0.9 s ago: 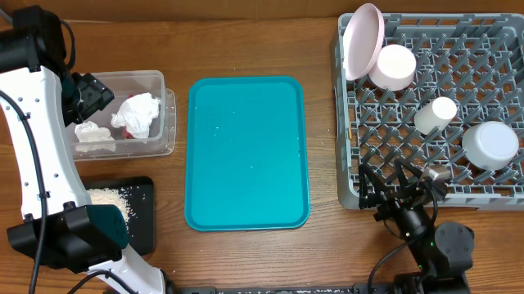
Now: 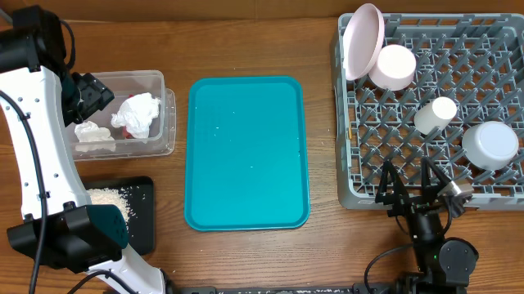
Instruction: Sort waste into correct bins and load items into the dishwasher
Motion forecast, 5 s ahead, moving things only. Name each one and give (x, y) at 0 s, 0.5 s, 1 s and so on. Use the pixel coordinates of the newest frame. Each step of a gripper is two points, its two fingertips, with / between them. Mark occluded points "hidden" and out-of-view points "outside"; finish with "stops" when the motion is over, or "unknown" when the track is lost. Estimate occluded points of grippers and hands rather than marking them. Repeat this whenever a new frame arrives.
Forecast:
robot's left gripper: (62, 141)/(101, 109) (62, 141)/(101, 109) (62, 141)/(101, 109) (62, 141)/(101, 109) (62, 141)/(101, 109) (62, 141)/(101, 109) (60, 151)/(104, 121) (99, 175)/(139, 151) (149, 190)/(189, 184) (148, 182)/(189, 178) (159, 177)/(199, 177)
robot's right gripper: (388, 160)/(424, 157) (397, 160)/(433, 167) (396, 161)/(438, 166) stops

